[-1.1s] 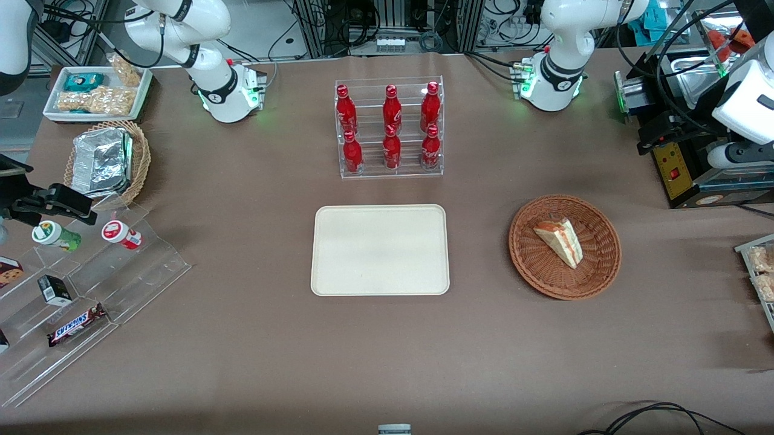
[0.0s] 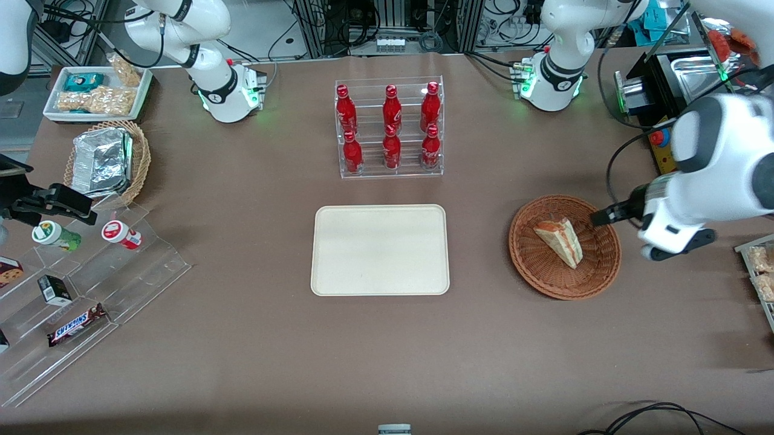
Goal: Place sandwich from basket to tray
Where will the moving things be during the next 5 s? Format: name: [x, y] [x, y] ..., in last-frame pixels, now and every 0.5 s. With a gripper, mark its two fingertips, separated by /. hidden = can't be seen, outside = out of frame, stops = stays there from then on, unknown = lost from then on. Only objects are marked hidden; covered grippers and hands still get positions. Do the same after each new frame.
triangular sandwich: [560, 242] [560, 242] [560, 242] [560, 242] [552, 239] [496, 246] [420, 258] [391, 259] [386, 256] stops
gripper: [593, 217]/[630, 204] [559, 237]/[585, 217] [553, 241]/[575, 220] [553, 242]/[567, 226] [570, 232]/[575, 228] [498, 229]/[503, 227] [410, 245]/[414, 244] [380, 244]/[386, 244] [372, 252]/[398, 246] [400, 254]/[437, 241] [525, 238]/[568, 223]

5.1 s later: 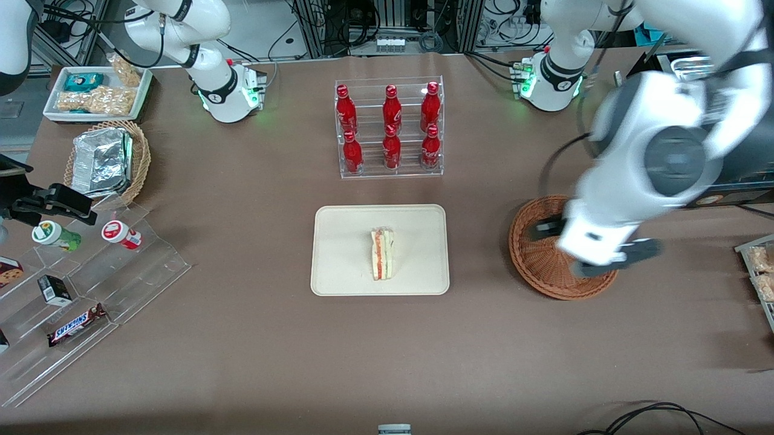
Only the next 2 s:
gripper: [541, 235]/[584, 220] [623, 206]/[668, 190] [644, 170]/[695, 162] [647, 153]/[699, 145] [648, 163]/[700, 156]

